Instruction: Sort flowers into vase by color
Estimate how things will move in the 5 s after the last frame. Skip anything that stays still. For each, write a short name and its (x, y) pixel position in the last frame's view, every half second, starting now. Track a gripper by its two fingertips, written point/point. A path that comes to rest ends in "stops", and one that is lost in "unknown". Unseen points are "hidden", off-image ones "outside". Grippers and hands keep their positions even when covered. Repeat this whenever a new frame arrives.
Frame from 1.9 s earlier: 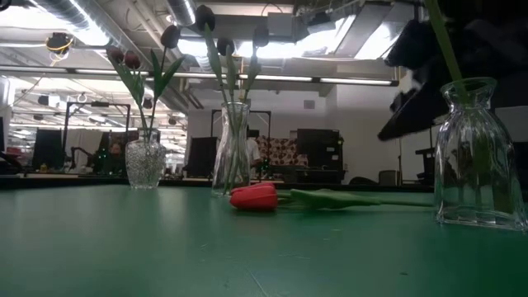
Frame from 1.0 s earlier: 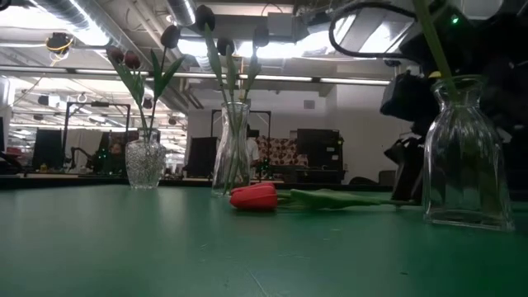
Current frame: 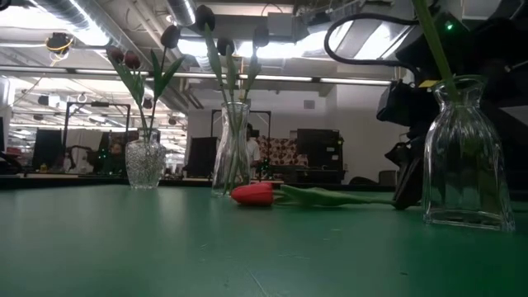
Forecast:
robot's right gripper: (370, 210)/(370, 210) (346, 140)/(346, 140) (382, 32)/(382, 32) outside outside outside outside outside outside (370, 8)/(366, 18) (400, 16)/(399, 23)

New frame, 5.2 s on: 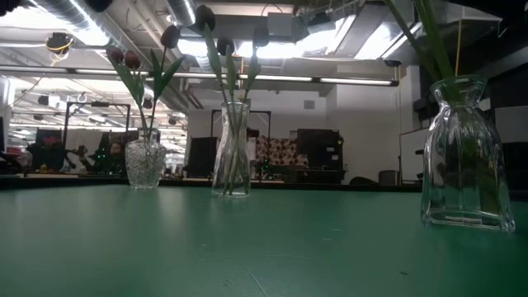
ribbed square glass vase with flowers: (465, 159) (465, 159) (465, 159) (465, 159) (465, 159) (465, 159) (465, 159) (465, 159) (463, 159) (468, 159) (476, 159)
robot's left gripper: outside outside outside outside outside outside outside outside (364, 4)/(364, 4) (363, 15)/(363, 15) (361, 21)/(361, 21)
robot's right gripper: (409, 11)/(407, 19) (409, 9)/(407, 17) (409, 7)/(407, 16) (409, 7)/(407, 16) (410, 7)/(407, 16) (410, 7)/(407, 16) (409, 8)/(407, 16) (410, 7)/(407, 16) outside/(407, 8) outside outside

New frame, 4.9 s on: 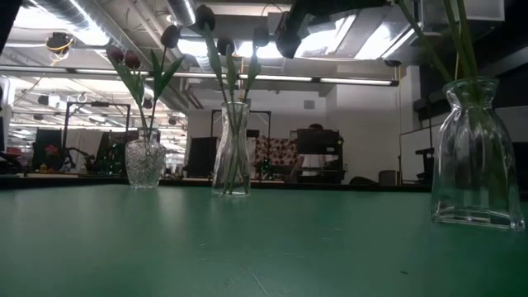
ribbed square glass vase with flowers: (476, 159) (476, 160) (494, 159) (512, 159) stops
robot's left gripper: (362, 20)/(362, 20) (359, 24)/(359, 24) (356, 17)/(356, 17) (330, 38)/(330, 38) (390, 2)/(390, 2) outside (361, 43)/(361, 43) (353, 68)/(353, 68) (354, 67)/(354, 67) (361, 19)/(361, 19) outside

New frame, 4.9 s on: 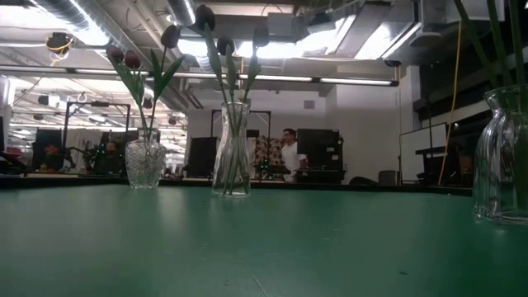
robot's right gripper: outside outside outside outside outside outside outside outside outside (477, 21)/(460, 30) (465, 45)/(450, 50)

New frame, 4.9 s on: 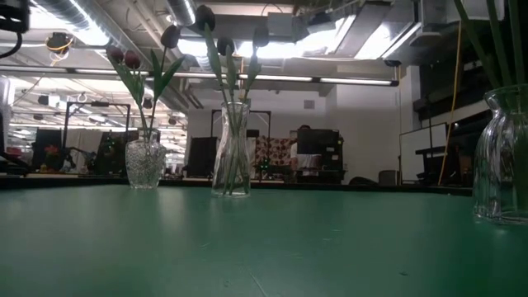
robot's left gripper: outside outside outside (92, 38)/(92, 38) (119, 61)/(119, 61) stops
robot's right gripper: (464, 52)/(449, 57) (415, 73)/(407, 77) (404, 86)/(397, 90) (404, 86)/(397, 90) (400, 89)/(394, 92) stops

